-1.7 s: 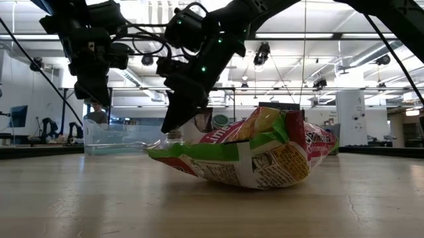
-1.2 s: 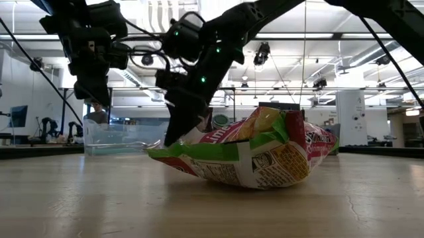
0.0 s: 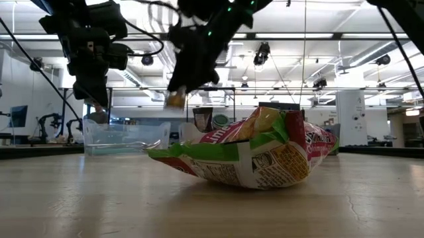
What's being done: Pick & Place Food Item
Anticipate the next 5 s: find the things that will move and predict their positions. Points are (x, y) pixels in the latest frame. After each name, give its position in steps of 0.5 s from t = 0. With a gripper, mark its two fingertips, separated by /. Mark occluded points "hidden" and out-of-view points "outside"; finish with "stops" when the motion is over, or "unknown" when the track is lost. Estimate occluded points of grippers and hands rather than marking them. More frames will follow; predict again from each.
small jar with brown contents: (175, 100) (204, 107) (234, 115) hidden hidden hidden hidden hidden hidden hidden hidden
robot's right gripper: (170, 91)/(177, 95) (206, 76)/(213, 81) (227, 113)/(234, 115) (230, 129)/(237, 131) (230, 136)/(236, 137) (229, 138)/(237, 138) (230, 134)/(237, 135) (237, 113)/(244, 115) (227, 107)/(227, 107) (225, 125)/(225, 125) (220, 130)/(220, 130)

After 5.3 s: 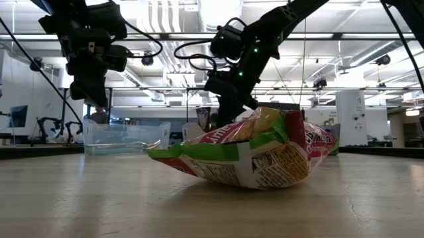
robot's left gripper: (103, 107)/(103, 105) (103, 107)/(103, 105) (103, 107)/(103, 105) (103, 107)/(103, 105) (103, 107)/(103, 105) (136, 85)/(137, 82) (162, 87)/(163, 84) (183, 94)/(185, 91) (161, 115)/(163, 113) (149, 118)/(151, 116) (140, 91)/(142, 90)
robot's right gripper: (218, 128)/(218, 128) (219, 126)/(219, 126) (219, 124)/(219, 124) (225, 106)/(226, 107) (220, 95)/(234, 106) (226, 93)/(245, 106) (230, 107)/(250, 117) (245, 124)/(265, 131) (237, 129)/(256, 137) (207, 92)/(226, 105) (207, 93)/(228, 107)

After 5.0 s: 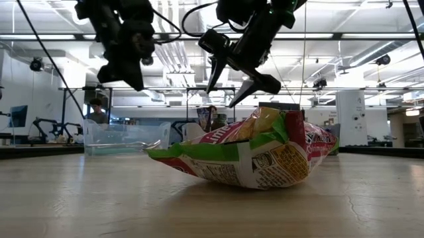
robot's left gripper: (140, 91)/(142, 90) (127, 102)/(129, 100) (127, 99)/(128, 98) (120, 101)/(121, 99) (112, 103)/(113, 101) (111, 103)/(111, 102) (110, 103)/(110, 102) (106, 104)/(106, 102) (104, 104)/(104, 103) (101, 104)/(101, 103) (138, 79)/(140, 76)
robot's right gripper: (207, 93)/(228, 107) (198, 99)/(228, 118) (198, 104)/(228, 122) (194, 108)/(227, 118) (200, 125)/(236, 129) (201, 141)/(238, 145) (199, 143)/(235, 148) (197, 158)/(233, 161) (203, 158)/(231, 160) (207, 137)/(231, 139) (219, 70)/(231, 76)

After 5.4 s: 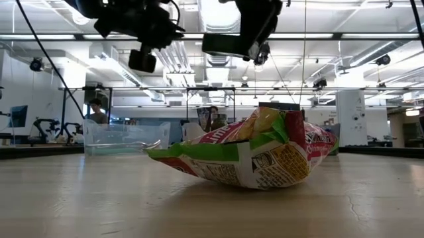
flat green tin: (227, 46) (226, 37) (221, 25) (214, 23) (207, 19) (205, 18) hidden hidden hidden hidden hidden
robot's left gripper: (182, 36)/(183, 32) (188, 42)/(189, 39) (186, 52)/(194, 30) (195, 43)/(204, 10) (202, 34)/(209, 1) (204, 25)/(206, 11) (203, 11)/outside outside outside outside outside
robot's right gripper: (243, 55)/(246, 61) (244, 49)/(245, 54) (237, 36)/(239, 42) (227, 33)/(231, 41) (218, 33)/(223, 40) (215, 31)/(220, 39) outside/(241, 3) outside outside outside outside

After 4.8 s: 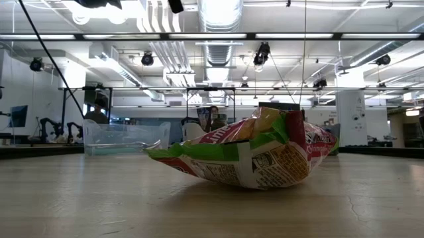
flat green tin: hidden hidden hidden (240, 68) (243, 88) (242, 103) (241, 112) (238, 117) hidden hidden hidden
robot's left gripper: outside outside (177, 21)/outside (166, 34)/(174, 5) (148, 41)/(158, 14) (144, 42)/(155, 15) stops
robot's right gripper: outside outside (232, 5)/(236, 12) (239, 63)/(246, 66) (239, 82)/(246, 84) (241, 92)/(248, 93) (240, 104)/(246, 104) (237, 114)/(243, 114) (238, 125)/(244, 125) (241, 132)/(247, 131) (234, 132)/(247, 131)

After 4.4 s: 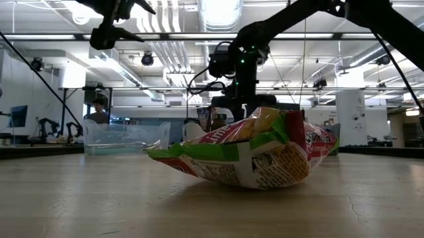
robot's left gripper: (144, 42)/(155, 16) (144, 42)/(155, 16) (144, 42)/(155, 16) (144, 42)/(155, 16) (158, 39)/(168, 11) (196, 69)/(208, 47) (206, 112)/(223, 98) (228, 124)/(241, 118) (243, 145)/(254, 144) (238, 163)/(247, 166) (241, 164)/(241, 164)
robot's right gripper: (241, 132)/(247, 131) (235, 132)/(247, 131) (236, 117)/(251, 116) (258, 64)/(268, 67) (289, 40)/(293, 44) (308, 41)/(314, 50) (312, 32)/(322, 51) (316, 36)/(327, 55) stops

